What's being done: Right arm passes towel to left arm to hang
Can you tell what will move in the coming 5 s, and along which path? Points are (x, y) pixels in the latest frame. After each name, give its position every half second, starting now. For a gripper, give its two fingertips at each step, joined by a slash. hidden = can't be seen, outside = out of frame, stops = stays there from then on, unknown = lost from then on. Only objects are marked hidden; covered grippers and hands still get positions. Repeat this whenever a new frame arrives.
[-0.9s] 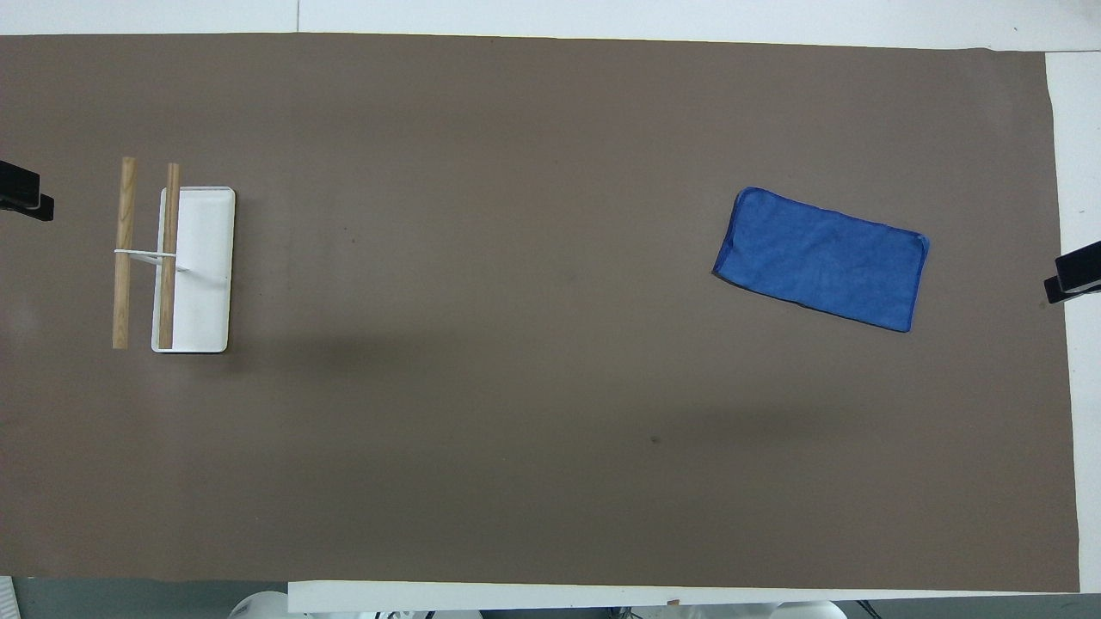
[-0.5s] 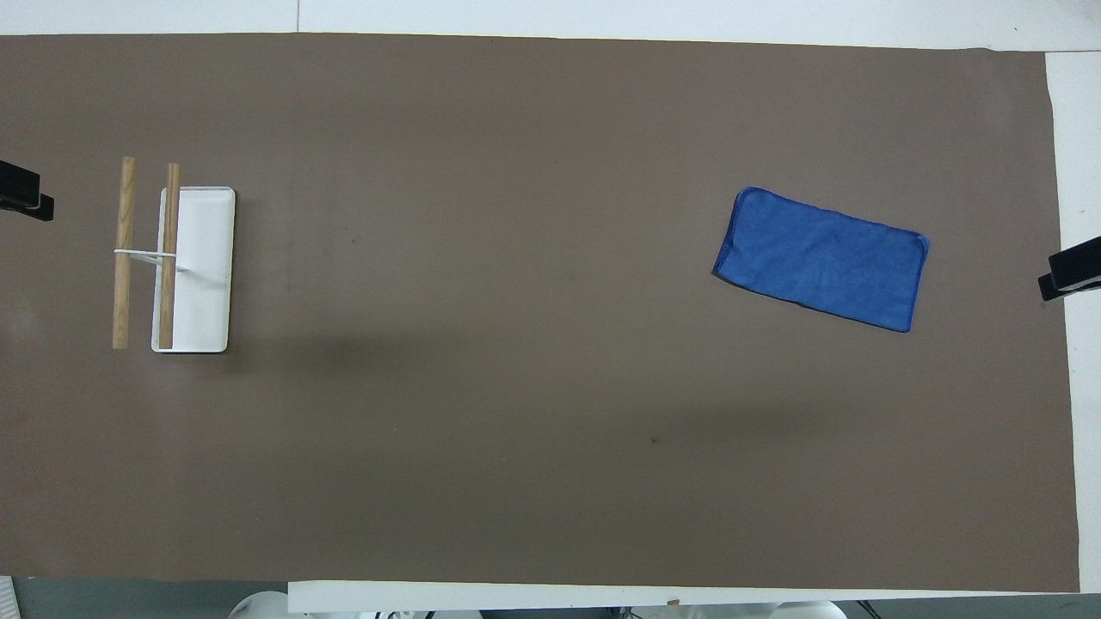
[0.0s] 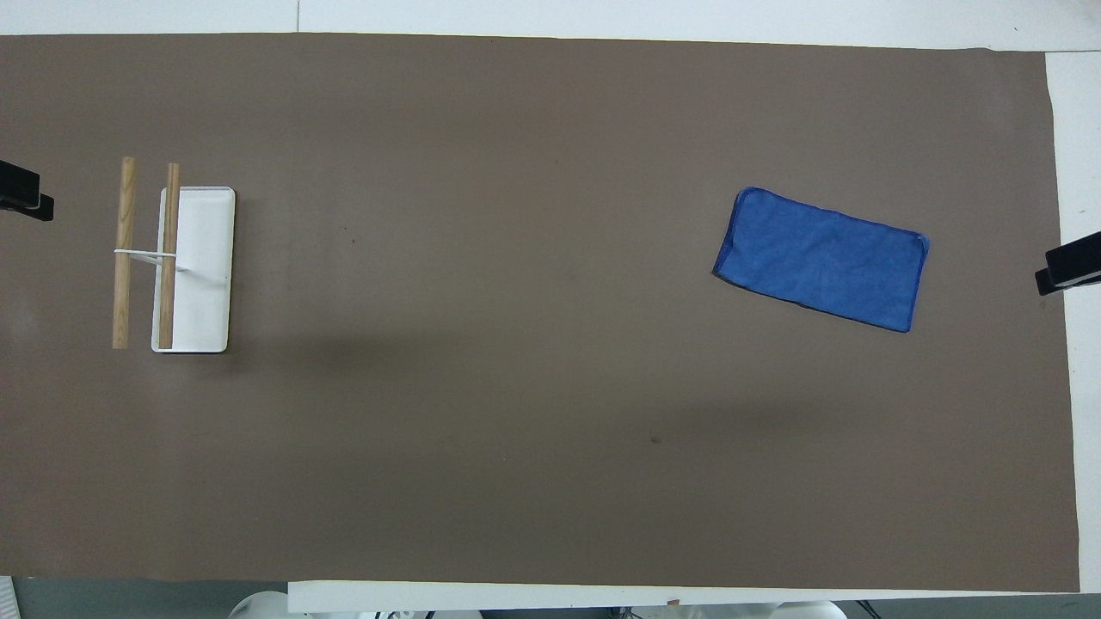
blue towel: (822, 258) (822, 258) (822, 258) (822, 258) (822, 258) (819, 258) (765, 254) (617, 256) (450, 282) (391, 303) (382, 314)
robot's left gripper: (39, 209)/outside (39, 209)/outside (39, 209)/outside (39, 209)/outside (39, 209)/outside (39, 209)/outside (39, 209)/outside (39, 209)/outside (45, 208)/outside (199, 174)/(127, 218) (302, 202)/(260, 270)
robot's right gripper: outside/(1044, 280) (934, 243)/(859, 245) (849, 258)/(788, 256) (838, 261)/(782, 258) (827, 266)/(787, 264) (809, 264)/(805, 264) (783, 246)/(780, 246) (642, 241)/(639, 239) (476, 251)/(474, 248) (424, 268)/(422, 264) (411, 279)/(409, 275)

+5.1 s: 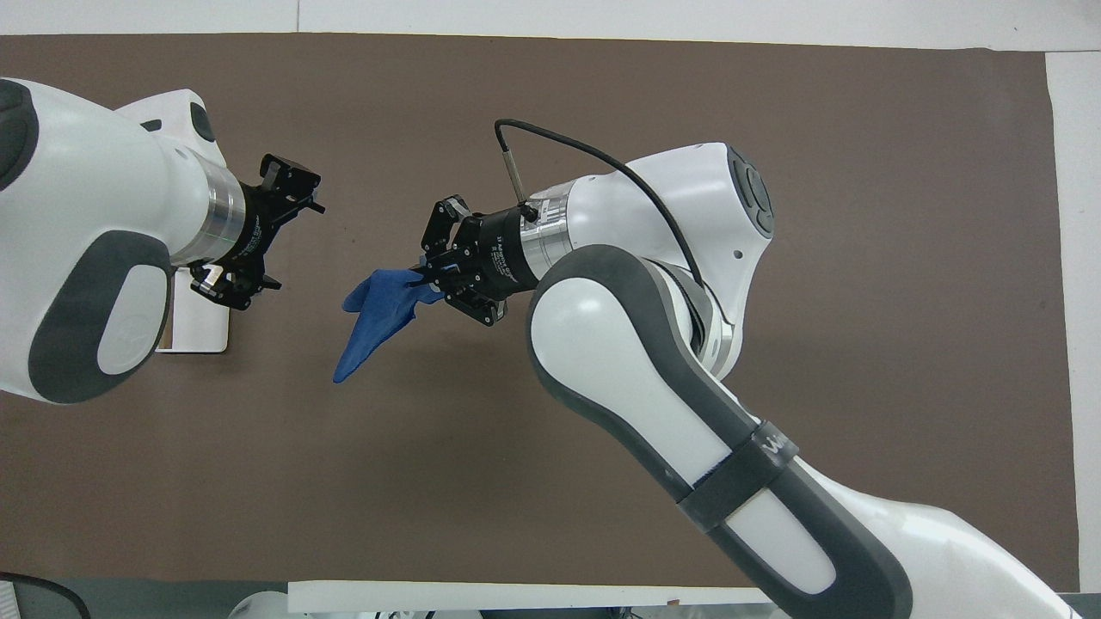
blue towel: (382, 315) (384, 315) (382, 310) (383, 314) (395, 311) (351, 260) (202, 211) (134, 199) (142, 212) (162, 217) (167, 217)
robot's left gripper: (309, 207)/(270, 276) (347, 246)/(319, 319) (365, 266)/(350, 317) (363, 284)/(362, 285) (353, 276)/(353, 277) (292, 230)/(292, 232) (106, 176)/(106, 177) (13, 181)/(13, 183) (58, 223)/(59, 227) (29, 229)/(35, 251) outside
robot's right gripper: (411, 280)/(410, 275) (412, 280)/(410, 276) (410, 278)/(408, 274) (410, 279)/(408, 275) (413, 286)/(406, 268) (514, 282)/(458, 233) (795, 217)/(715, 215) (1064, 232)/(953, 235) outside/(991, 267) outside/(1001, 265) outside/(988, 271)

